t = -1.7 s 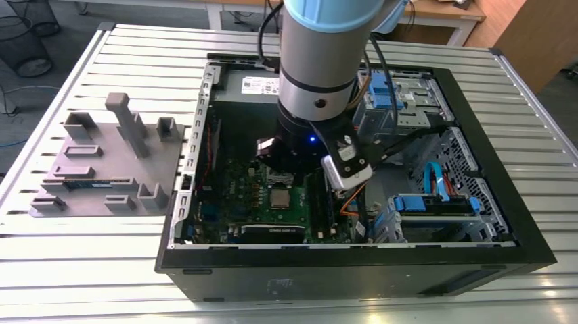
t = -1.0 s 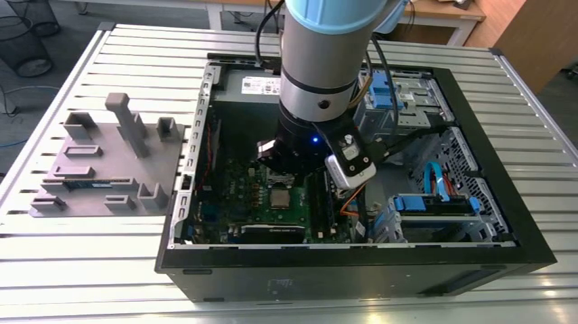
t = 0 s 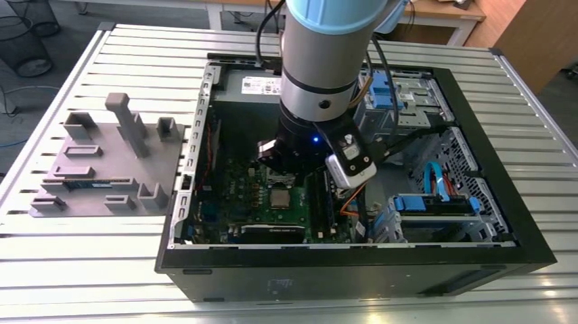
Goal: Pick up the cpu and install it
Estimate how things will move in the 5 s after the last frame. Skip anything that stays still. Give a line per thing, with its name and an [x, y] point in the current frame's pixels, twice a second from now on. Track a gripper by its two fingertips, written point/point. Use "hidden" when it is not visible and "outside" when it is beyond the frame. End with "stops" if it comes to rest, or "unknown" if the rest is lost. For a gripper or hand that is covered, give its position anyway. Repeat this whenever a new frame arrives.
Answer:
gripper: [302, 184]/[302, 184] [303, 184]/[303, 184] [304, 183]/[303, 183] [304, 183]/[304, 183] [304, 182]/[304, 182] [304, 179]/[304, 179] [305, 175]/[304, 175] [306, 174]/[306, 174] stops

